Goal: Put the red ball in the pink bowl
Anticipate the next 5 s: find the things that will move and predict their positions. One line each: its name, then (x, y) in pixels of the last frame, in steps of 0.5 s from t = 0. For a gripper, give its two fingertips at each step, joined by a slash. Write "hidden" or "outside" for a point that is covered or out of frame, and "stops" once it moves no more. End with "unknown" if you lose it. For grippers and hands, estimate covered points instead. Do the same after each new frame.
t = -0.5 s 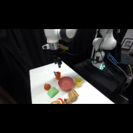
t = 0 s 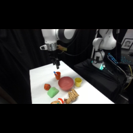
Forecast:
red ball: (47, 87) (47, 87) (47, 87) (47, 87) (47, 87) (47, 87) (47, 87) (47, 86) (47, 85) (47, 81) (47, 77)
robot gripper: (58, 68)/(54, 65) (53, 72)/(50, 69) (48, 76)/(46, 72) (44, 80)/(43, 76) (45, 84)/(43, 81) (46, 87)/(45, 84) (47, 88)/(46, 85) (47, 87)/(46, 85) (47, 85)/(46, 83) (47, 81)/(46, 79) (47, 78)/(46, 75)

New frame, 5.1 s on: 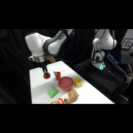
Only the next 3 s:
red ball: (47, 76) (52, 74) (57, 73) (62, 76) (66, 78) (67, 81) (67, 83)
robot gripper: (47, 76)/(46, 74) (53, 74)/(52, 72) (58, 73)/(57, 72) (63, 76)/(62, 74) (67, 78)/(65, 76) (69, 79)/(65, 76) (70, 79)/(65, 75)

